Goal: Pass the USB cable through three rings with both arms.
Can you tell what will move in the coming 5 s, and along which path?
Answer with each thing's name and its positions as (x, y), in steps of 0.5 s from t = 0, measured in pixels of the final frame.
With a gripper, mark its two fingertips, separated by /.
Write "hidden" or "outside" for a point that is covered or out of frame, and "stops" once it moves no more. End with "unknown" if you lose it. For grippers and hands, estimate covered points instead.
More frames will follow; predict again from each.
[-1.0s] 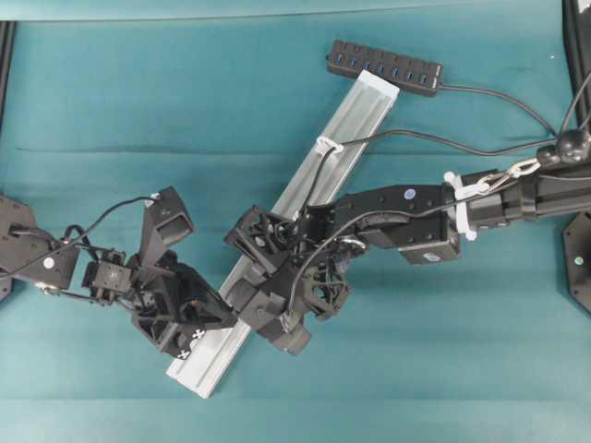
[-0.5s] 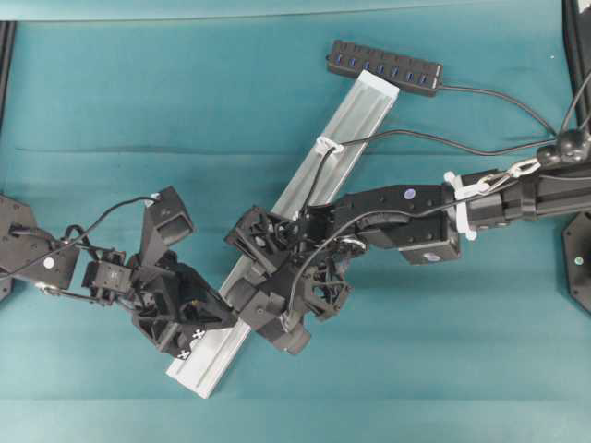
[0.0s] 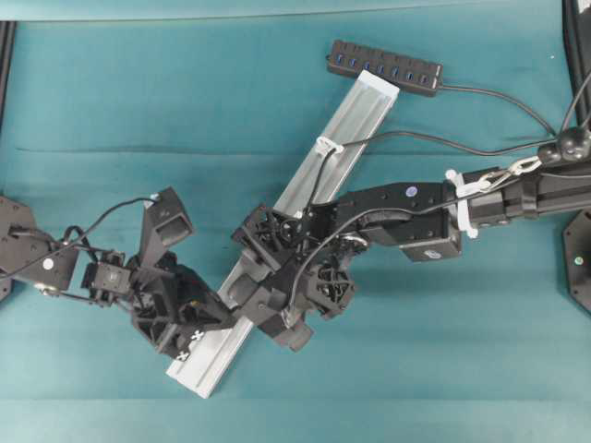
black USB cable: (406, 134) (391, 132) (379, 130) (373, 131) (370, 131) stops
robot's left gripper: (236, 314)/(238, 319) (222, 333)/(224, 338) (216, 350)/(217, 355) (210, 350)/(211, 354) (199, 352)/(200, 357) (199, 352)/(200, 357) (196, 348)/(198, 353) (190, 325)/(204, 366) (179, 313)/(187, 358) (169, 257)/(164, 313) (150, 223)/(141, 285)
robot's right gripper: (280, 301)/(242, 267) (278, 295)/(239, 256) (293, 280)/(262, 232) (291, 276)/(265, 225) (288, 272)/(262, 221) (274, 268)/(262, 211) (265, 262)/(259, 204) (265, 262)/(259, 204) (265, 258)/(260, 199) (296, 232)/(295, 169) (333, 223)/(339, 163)

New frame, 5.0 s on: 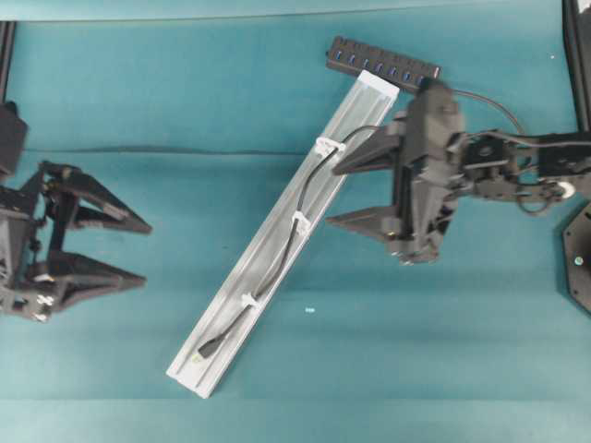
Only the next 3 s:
robot's left gripper: (150, 224)/(141, 286) (127, 177)/(117, 242) (113, 146)/(107, 217) (81, 130)/(76, 206) (73, 128)/(67, 204) (73, 131)/(68, 207) (75, 134)/(70, 209)
robot's right gripper: (332, 223)/(339, 163) (364, 217)/(369, 154) (410, 208)/(415, 145) (460, 207)/(462, 146) (476, 205)/(478, 144) (491, 207)/(491, 146) (492, 205)/(492, 146)

